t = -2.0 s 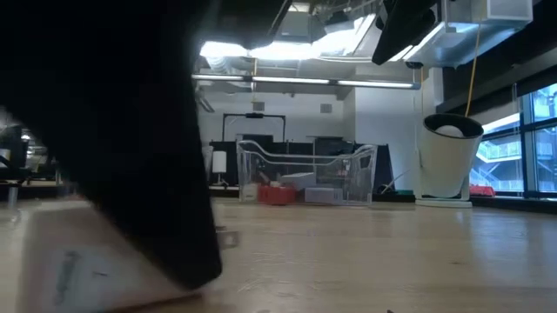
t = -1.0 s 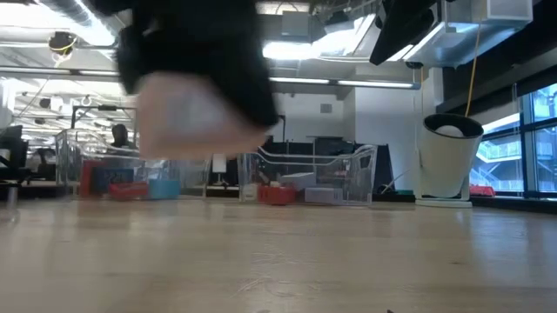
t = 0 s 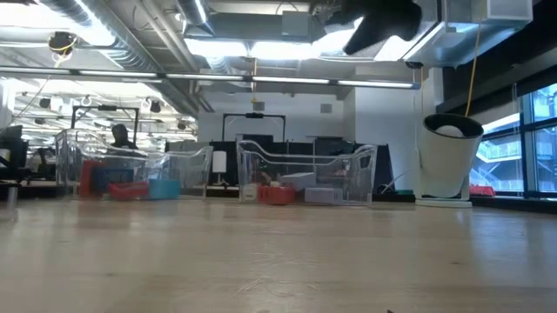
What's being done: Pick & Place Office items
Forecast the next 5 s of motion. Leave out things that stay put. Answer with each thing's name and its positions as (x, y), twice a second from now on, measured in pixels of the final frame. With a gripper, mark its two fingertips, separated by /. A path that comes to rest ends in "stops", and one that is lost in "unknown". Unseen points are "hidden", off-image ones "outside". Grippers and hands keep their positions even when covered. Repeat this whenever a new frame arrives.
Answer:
pink charger block: hidden hidden hidden hidden (252, 20) (260, 91) (265, 133) (265, 160) (261, 181) (258, 189) (258, 190)
robot's left gripper: outside outside outside outside outside (267, 83)/(278, 75) (274, 137)/(285, 135) (272, 147)/(284, 146) (270, 143)/(286, 140) (244, 33)/(254, 22) outside
robot's right gripper: (342, 27)/(349, 55) outside/(324, 28) outside outside outside outside/(300, 12) outside/(302, 23) (286, 9)/(302, 29) (287, 12)/(303, 32) (294, 24)/(308, 37) (296, 30)/(309, 45)

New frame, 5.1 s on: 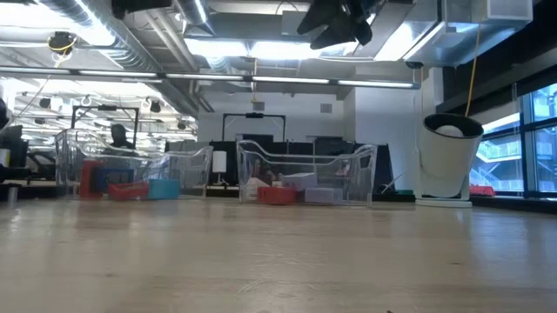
robot's left gripper: (176, 4)/outside outside (145, 13)/outside (149, 28)/(148, 3) (143, 33)/(142, 7) (152, 51)/(151, 25) (155, 86)/(158, 61) stops
robot's right gripper: (298, 33)/(311, 48) (285, 40)/(297, 59) (288, 53)/(297, 78) (306, 54)/(310, 82) (334, 59)/(334, 88) (344, 73)/(344, 101) (352, 88)/(354, 116) (352, 97)/(355, 123) (356, 70)/(353, 99) (385, 65)/(377, 95) (406, 32)/(388, 64)

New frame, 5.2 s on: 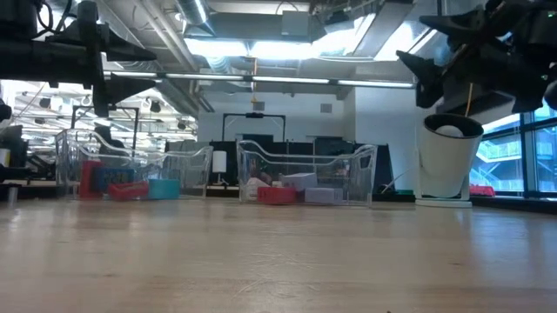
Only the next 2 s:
robot's right gripper: (415, 22)/(394, 55) (397, 43)/(390, 73) (408, 63)/(407, 87) (424, 66)/(422, 87) (423, 77)/(423, 96)

